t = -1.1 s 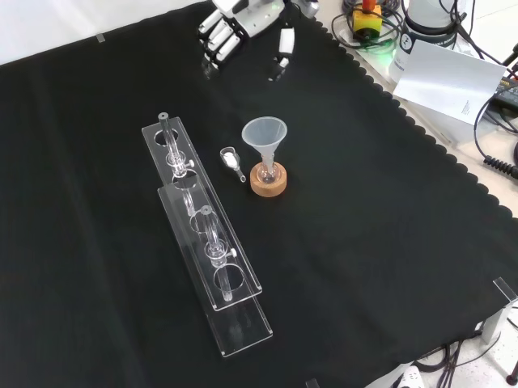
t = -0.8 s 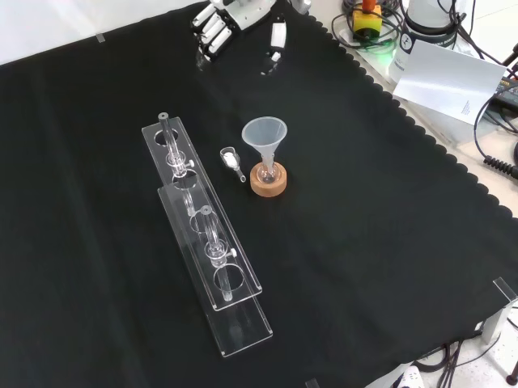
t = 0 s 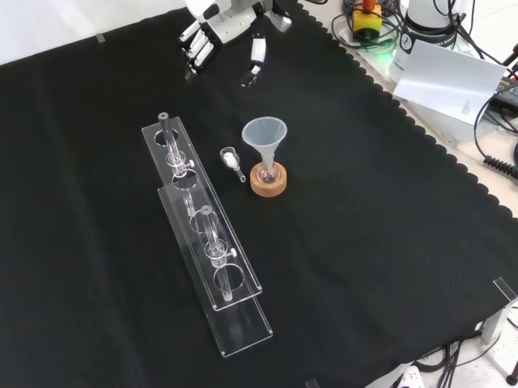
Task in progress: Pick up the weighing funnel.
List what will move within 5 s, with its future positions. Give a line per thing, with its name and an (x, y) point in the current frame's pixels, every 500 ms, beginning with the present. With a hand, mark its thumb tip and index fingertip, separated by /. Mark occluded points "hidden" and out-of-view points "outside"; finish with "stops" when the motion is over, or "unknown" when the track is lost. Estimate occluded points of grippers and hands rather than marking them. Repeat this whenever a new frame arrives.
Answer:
white five-fingered robot hand: (244, 86)/(189, 82) (244, 103)/(191, 98) (244, 120)/(194, 120) (251, 131)/(201, 132) (253, 139)/(205, 140) (252, 143)/(206, 146) (252, 149)/(206, 154) (252, 154)/(207, 160) (251, 156)/(207, 162) stops

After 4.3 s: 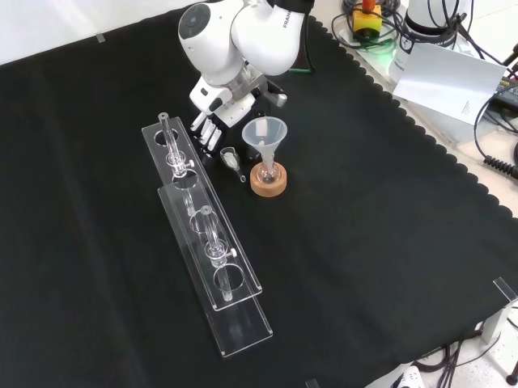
glass weighing funnel with white powder: (232, 162) (232, 162) (232, 162) (232, 162) (233, 162) (234, 161) (235, 155) (233, 146) (232, 132) (236, 124) (236, 111)
white five-fingered robot hand: (251, 157)/(207, 162) (251, 157)/(210, 163) (251, 158)/(212, 164) (251, 159)/(213, 165) (249, 160)/(216, 166) (248, 160)/(219, 165) (246, 154)/(220, 159) (245, 144)/(219, 148) (244, 129)/(219, 133) (248, 119)/(222, 123) (250, 107)/(222, 110)

